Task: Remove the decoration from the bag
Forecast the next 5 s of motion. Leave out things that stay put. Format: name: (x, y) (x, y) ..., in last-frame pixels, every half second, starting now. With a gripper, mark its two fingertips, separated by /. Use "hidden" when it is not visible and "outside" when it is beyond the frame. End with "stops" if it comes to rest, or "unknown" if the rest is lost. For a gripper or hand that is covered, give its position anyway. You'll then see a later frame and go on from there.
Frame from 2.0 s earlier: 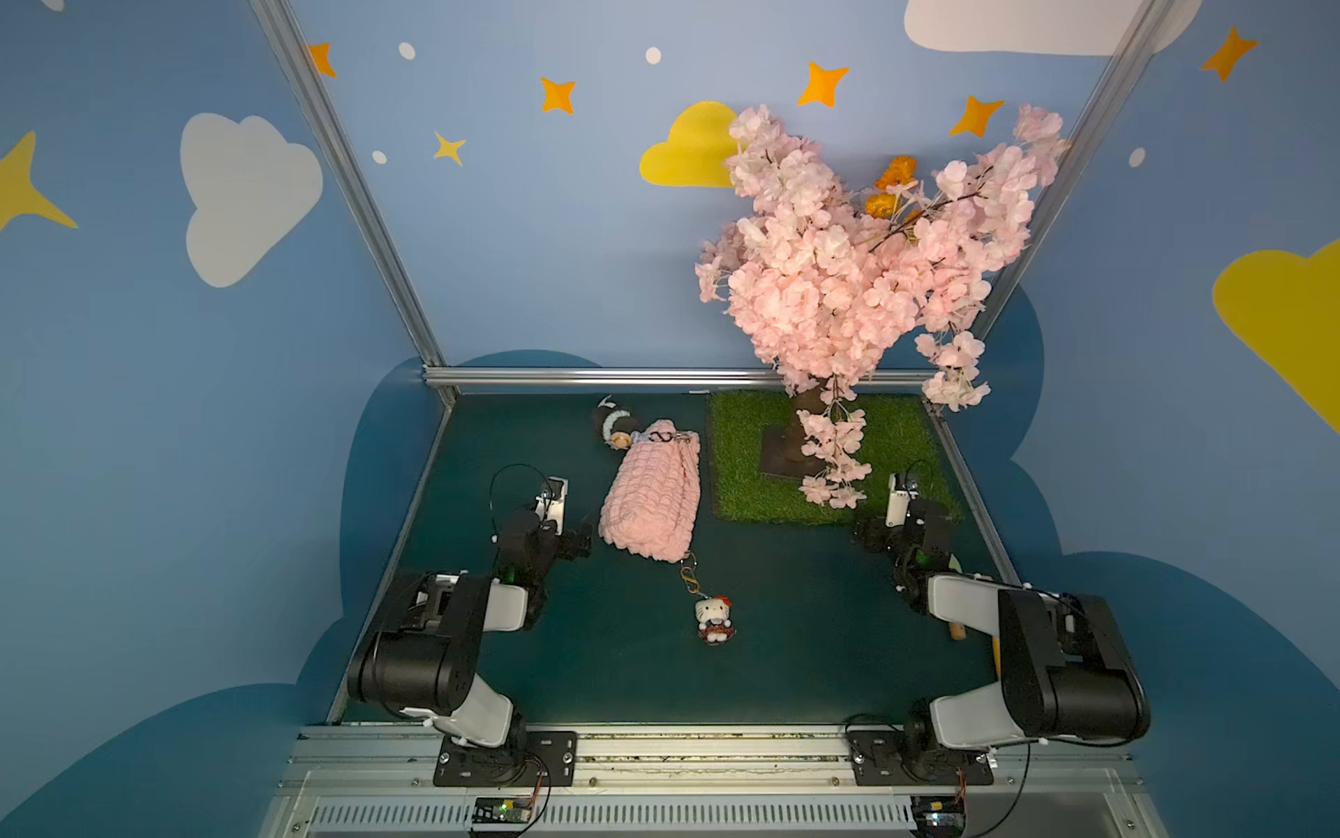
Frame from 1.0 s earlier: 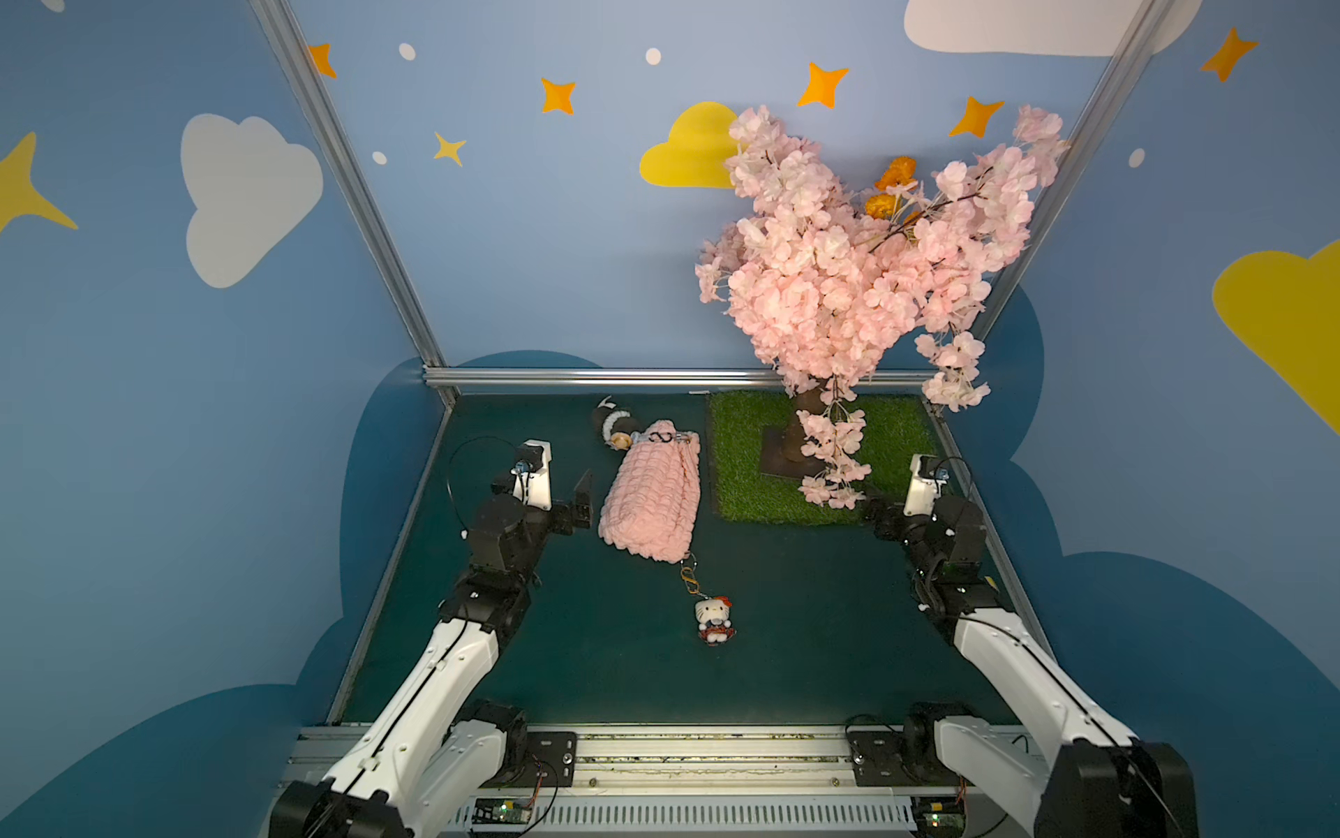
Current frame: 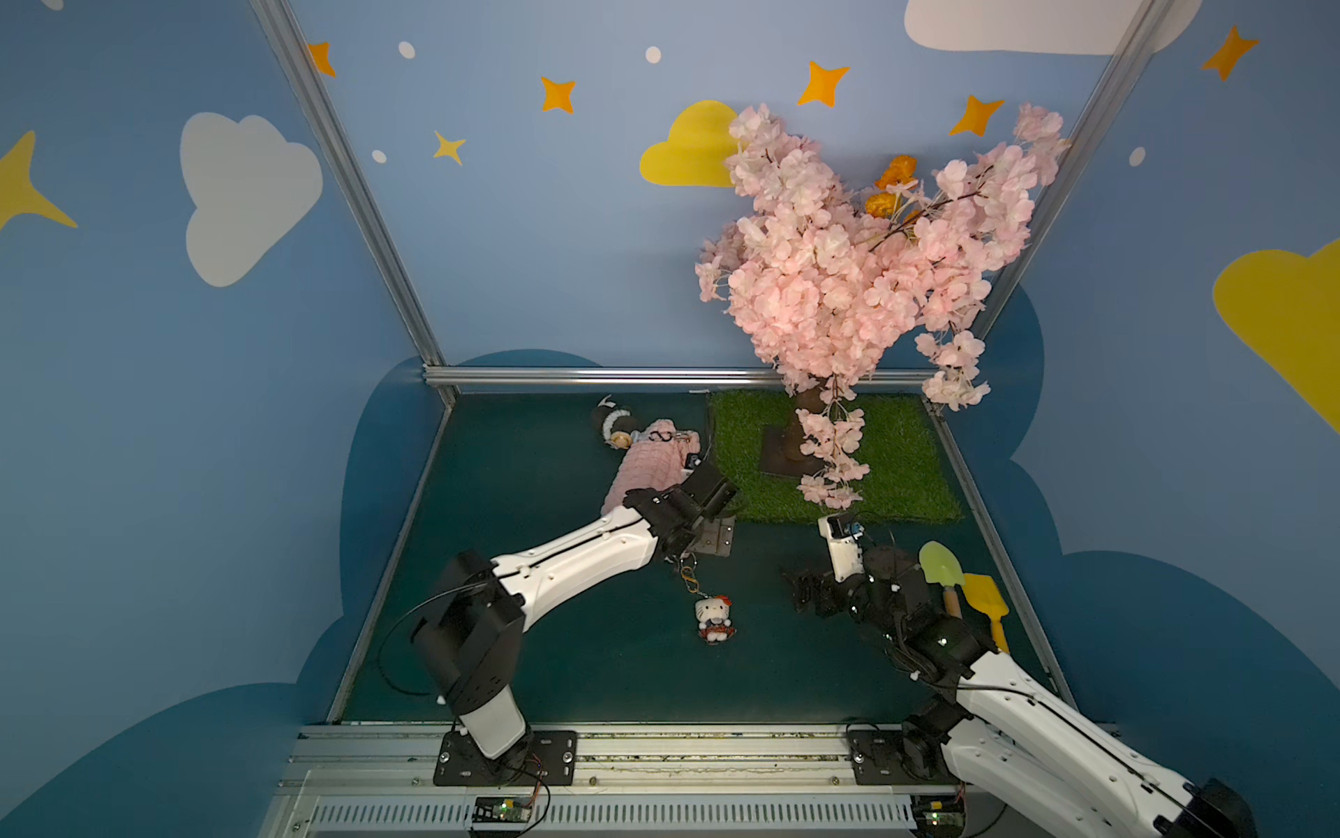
pink quilted bag: (651, 492) (651, 492) (651, 492) (651, 492) (651, 492) (645, 502) (662, 541) (688, 596) (710, 645) (696, 640) (688, 632)
grey penguin plush charm: (613, 425) (613, 425) (613, 425) (613, 425) (613, 425) (616, 427) hidden (689, 530) (716, 572) stops
Hello Kitty keychain: (714, 618) (714, 618) (714, 618) (714, 618) (714, 618) (707, 613) (668, 593) (591, 682) (595, 634) (585, 642) (577, 646)
robot's left gripper: (666, 522)/(718, 529) (679, 489)/(723, 499) (678, 490)/(710, 500) (678, 490)/(700, 500) (683, 497)/(687, 498) (670, 486)/(671, 487) (666, 512)/(666, 513) (680, 577)/(680, 579) (698, 607)/(698, 608) (682, 599)/(682, 601) (676, 588)/(675, 590)
robot's right gripper: (783, 567)/(827, 551) (782, 569)/(827, 553) (783, 569)/(828, 552) (788, 565)/(833, 551) (790, 563)/(835, 551) (787, 563)/(831, 551) (780, 546)/(823, 527) (784, 553)/(823, 527) (787, 570)/(821, 539) (768, 619)/(792, 587) (750, 621)/(776, 601)

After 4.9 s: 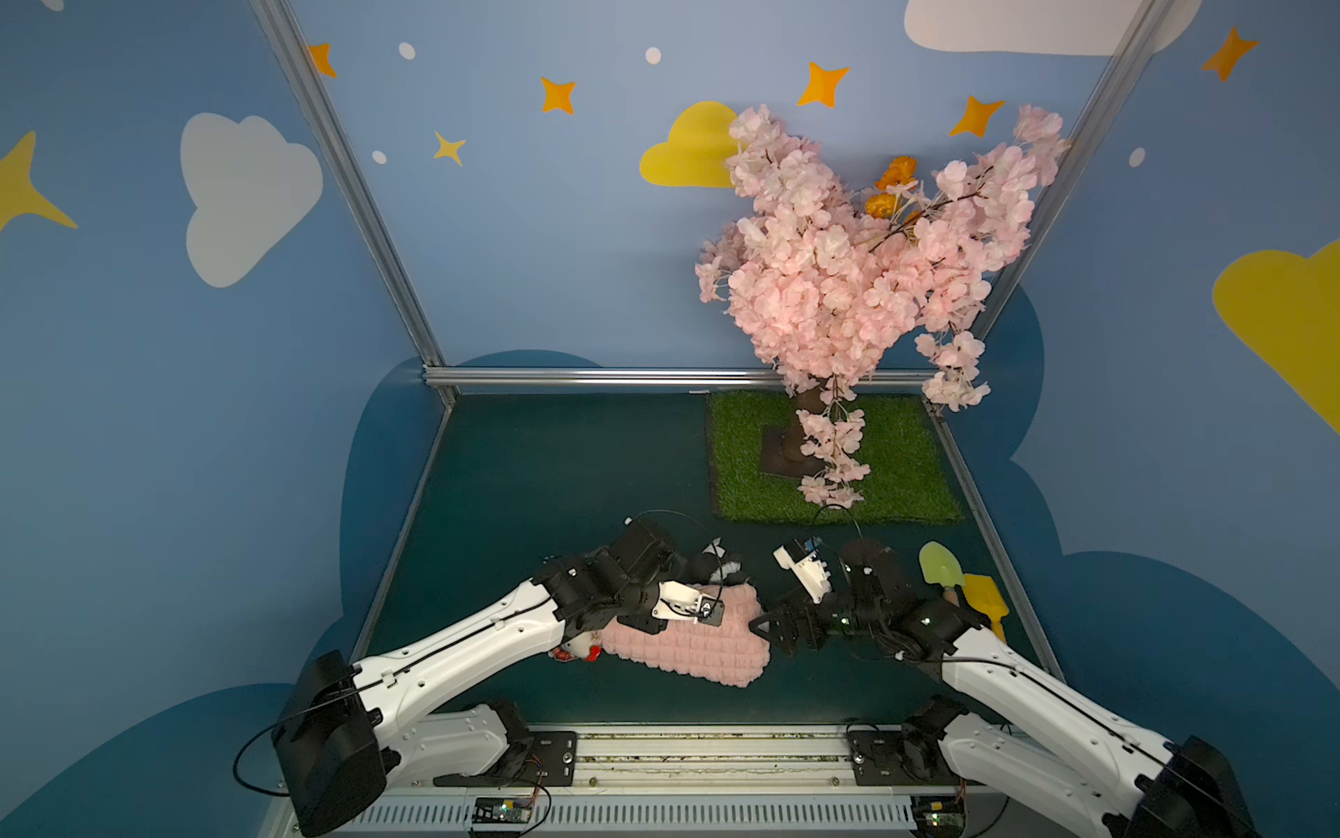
pink quilted bag: (689, 633) (685, 631) (674, 627) (665, 624) (663, 621) (662, 620) (660, 622) (656, 619) (641, 625) (624, 632) (618, 633)
Hello Kitty keychain: (578, 645) (574, 649) (567, 648) (561, 647) (558, 647) (557, 647) (557, 647) (555, 651) (540, 653) (524, 657) (518, 658)
robot's left gripper: (676, 589)/(676, 590) (671, 592)/(671, 594) (667, 586)/(665, 596) (676, 544)/(691, 588) (693, 566)/(706, 593) (715, 580)/(722, 596) (720, 588)/(720, 590) (712, 582)/(712, 585) (691, 584)/(691, 587) (670, 592)/(669, 595) (663, 592)/(662, 595)
robot's right gripper: (752, 623)/(778, 601) (734, 612)/(747, 601) (732, 605)/(733, 604) (722, 593)/(723, 591) (719, 592)/(720, 591) (719, 596)/(720, 595) (720, 598)/(721, 597) (719, 607)/(732, 587) (773, 565)/(792, 550) (741, 580)/(754, 560) (698, 594)/(708, 570)

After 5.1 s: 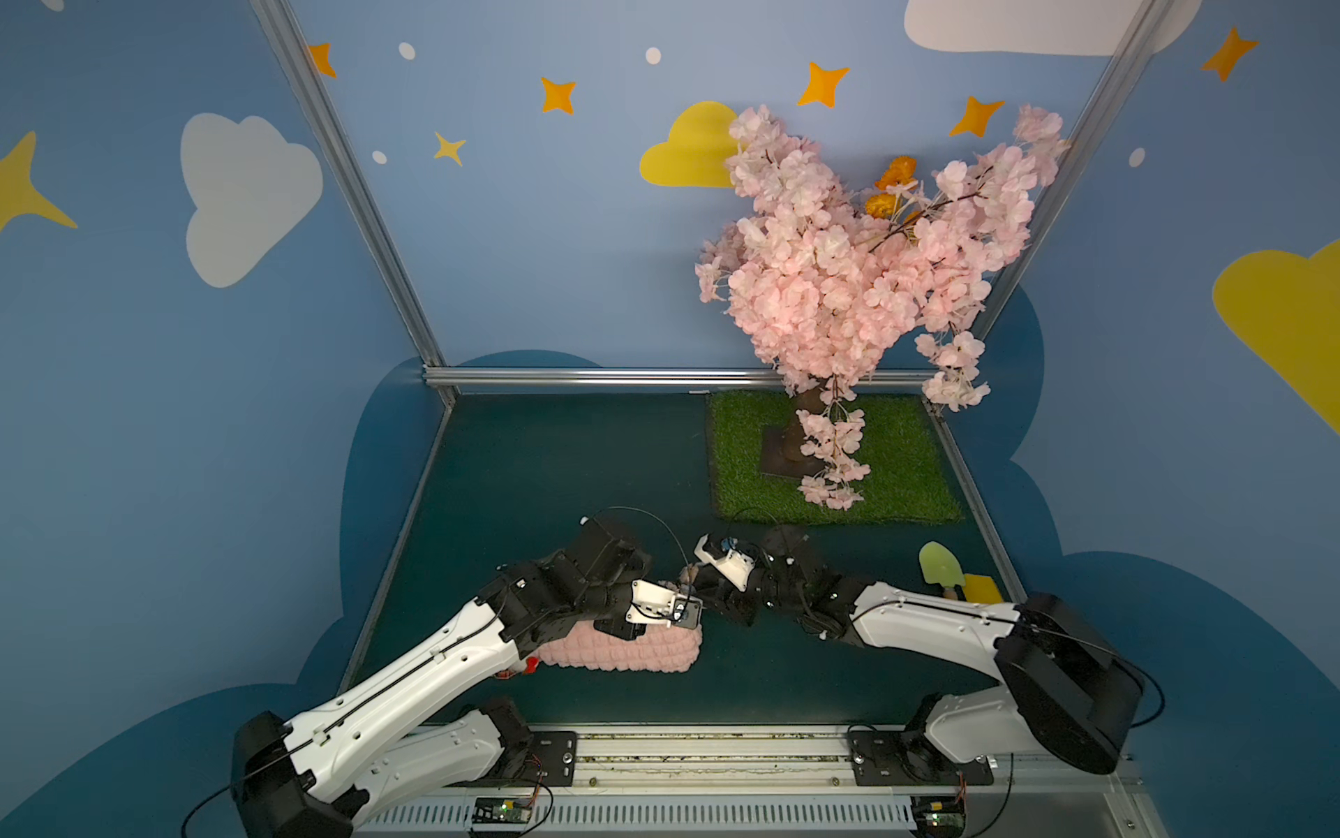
grey penguin plush charm: (699, 582) (699, 584) (704, 587) (713, 591) (720, 598) (725, 607) (728, 616) (729, 620) (729, 620) (730, 619) (738, 607)
Hello Kitty keychain: (517, 658) (516, 658) (515, 658) (515, 658) (515, 657) (515, 656) hidden hidden (513, 618) (513, 618) hidden
robot's left gripper: (662, 591)/(662, 594) (662, 589)/(661, 592) (660, 583)/(660, 586) (667, 582)/(667, 585) (676, 587)/(677, 591) (674, 582)/(680, 602) (682, 573)/(694, 596) (697, 566)/(705, 584) (708, 580)/(710, 590) (703, 585)/(703, 586) (709, 562)/(709, 562)
robot's right gripper: (695, 595)/(705, 572) (670, 598)/(679, 575) (668, 581)/(671, 572) (698, 576)/(698, 575) (713, 588)/(714, 587) (720, 592)/(721, 591) (722, 593)/(722, 592) (723, 594)/(724, 592) (727, 592)/(727, 591) (728, 593)/(728, 592) (734, 573)/(734, 571)

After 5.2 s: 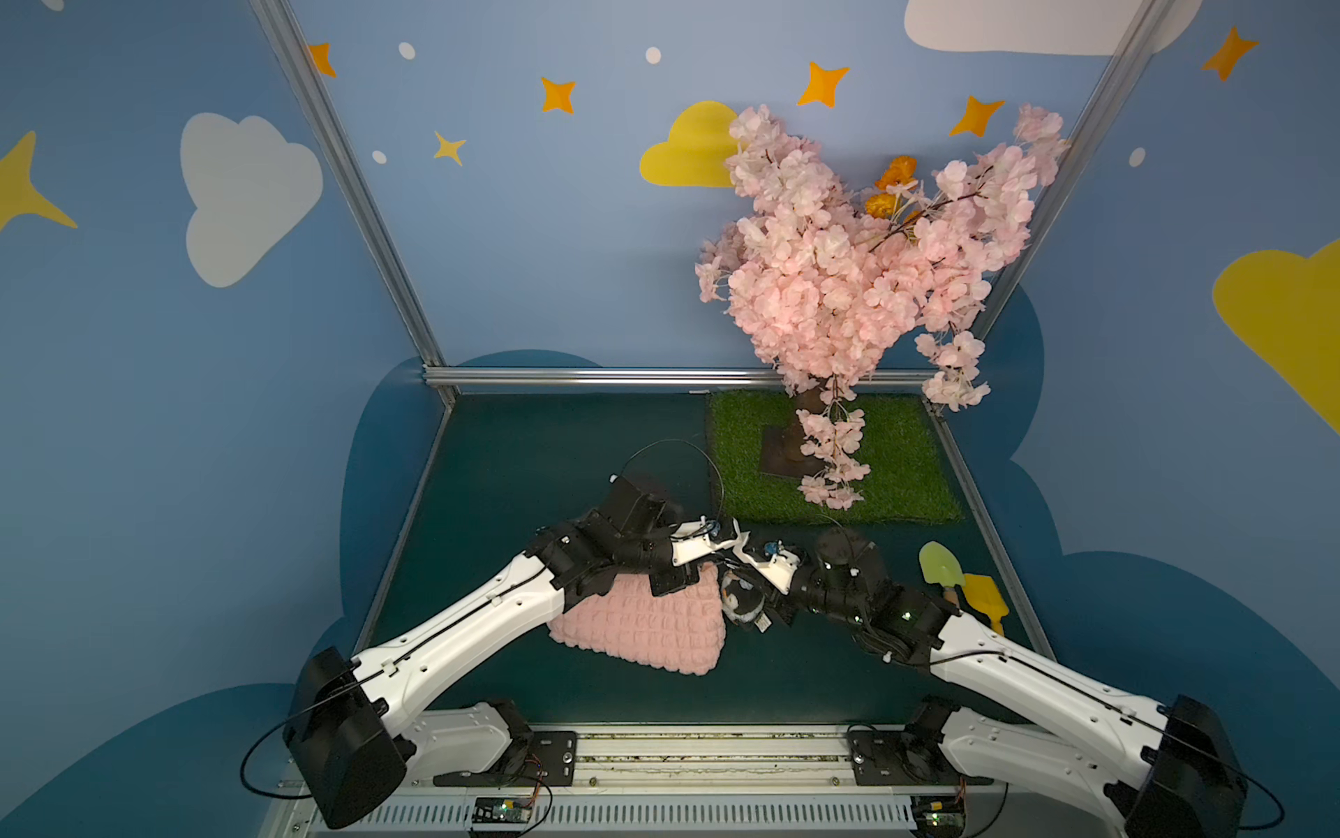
grey penguin plush charm: (743, 599) (752, 627) (756, 628) (754, 627) (750, 624) stops
robot's left gripper: (712, 555)/(712, 555) (715, 581)/(715, 581) (717, 592)/(717, 592) (713, 593)/(713, 593) (712, 593)/(712, 593) (705, 596)/(705, 596) (697, 599)/(697, 599) (689, 602)/(689, 602) stops
robot's right gripper: (738, 567)/(738, 566) (742, 590)/(742, 589) (739, 604)/(744, 593) (741, 618)/(750, 599) (752, 597)/(761, 576) (746, 598)/(750, 571) (722, 613)/(721, 585) (708, 619)/(703, 590) (704, 621)/(701, 603) stops

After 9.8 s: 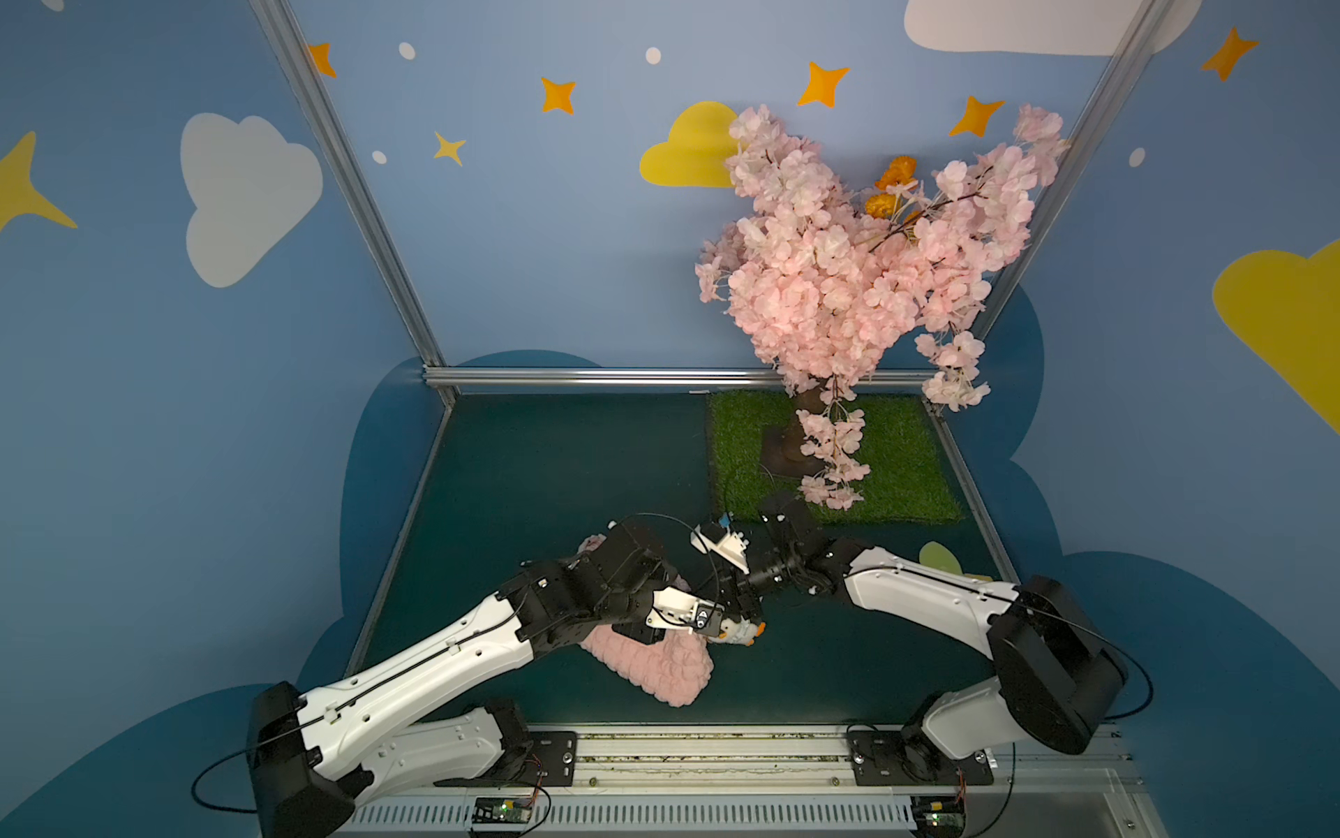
pink quilted bag: (645, 626) (646, 625) (647, 622) (647, 619) (647, 617) (647, 614) (647, 614) (647, 610) (647, 605) stops
grey penguin plush charm: (737, 622) (738, 622) (740, 622) (742, 622) (743, 622) (745, 622) (725, 599) (734, 599) (758, 617) (781, 635) (787, 626)
robot's left gripper: (680, 595)/(680, 595) (681, 595)/(681, 595) (679, 591)/(679, 591) (685, 595)/(685, 595) (686, 589)/(686, 589) (692, 589)/(692, 589) (679, 600)/(679, 600) (692, 580)/(692, 580) (715, 550)/(715, 550) (726, 538)/(726, 538) (736, 532)/(736, 532)
robot's right gripper: (690, 605)/(690, 602) (691, 598)/(691, 596) (691, 592)/(692, 590) (695, 591)/(696, 590) (699, 586)/(700, 585) (703, 580)/(704, 580) (698, 557)/(699, 557) (759, 541)/(760, 541) (772, 593)/(773, 593) (782, 585)/(784, 584) (779, 574)/(780, 574)

